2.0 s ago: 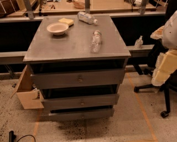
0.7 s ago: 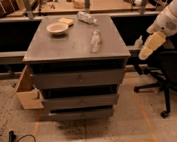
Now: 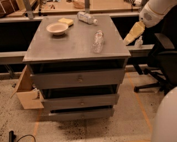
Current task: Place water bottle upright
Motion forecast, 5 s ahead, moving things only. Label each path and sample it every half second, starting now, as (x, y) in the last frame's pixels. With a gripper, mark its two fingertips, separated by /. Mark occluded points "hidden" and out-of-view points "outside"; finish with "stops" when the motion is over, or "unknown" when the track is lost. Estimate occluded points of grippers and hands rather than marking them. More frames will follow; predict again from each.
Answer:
clear plastic water bottle: (98, 41) (98, 41) (97, 41) (97, 41) (98, 41) (98, 41) (97, 41) (99, 41) (101, 40) (100, 35) (100, 24)
robot gripper with yellow fingers: (125, 43)/(142, 26) (120, 41)/(141, 26) (115, 39)/(140, 26) (109, 36)/(137, 27) (101, 32)/(131, 30) (93, 29)/(125, 32) (88, 30)/(120, 33) (87, 35)/(114, 36) (93, 43)/(109, 42) (93, 36)/(106, 35) (92, 26)/(105, 23)

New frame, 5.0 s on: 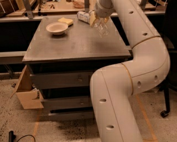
clear plastic water bottle: (100, 24) (101, 23) (104, 26) (105, 26) (105, 25) (104, 28) (103, 32) (106, 29) (107, 28) (109, 29) (109, 33)
robot gripper with yellow fingers: (92, 26)/(105, 23) (94, 26)/(106, 22) (96, 29)/(106, 26) (97, 29)/(107, 25) (98, 28)/(107, 25) (97, 31)/(106, 28) (96, 35)/(105, 31) (98, 33)/(108, 29) (100, 32)/(110, 28) (101, 33)/(110, 29) (101, 36)/(110, 32)

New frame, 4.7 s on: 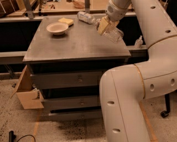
clear plastic water bottle: (109, 31) (110, 34) (111, 35) (113, 35) (113, 38) (113, 40) (110, 39) (105, 37) (100, 35) (96, 33) (94, 31)
robot gripper with yellow fingers: (100, 34)/(110, 31) (101, 37)/(111, 33) (102, 38)/(112, 33) (103, 38)/(114, 34) (104, 41)/(114, 37) (104, 43)/(114, 38) (101, 42)/(110, 37) (97, 40)/(105, 35) (93, 38)/(99, 32) (89, 36)/(95, 30) (88, 35)/(93, 28)

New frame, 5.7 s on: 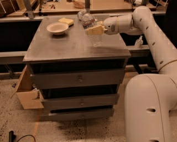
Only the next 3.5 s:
clear plastic water bottle: (92, 29) (92, 29) (93, 29) (94, 29) (95, 29) (95, 29) (88, 33) (80, 37)
robot gripper with yellow fingers: (86, 32)/(92, 26) (87, 32)/(92, 26) (88, 32)/(93, 26) (89, 32)/(94, 26) (90, 32)/(95, 27) (91, 32)/(96, 27) (94, 35)/(95, 24) (97, 38)/(95, 22)

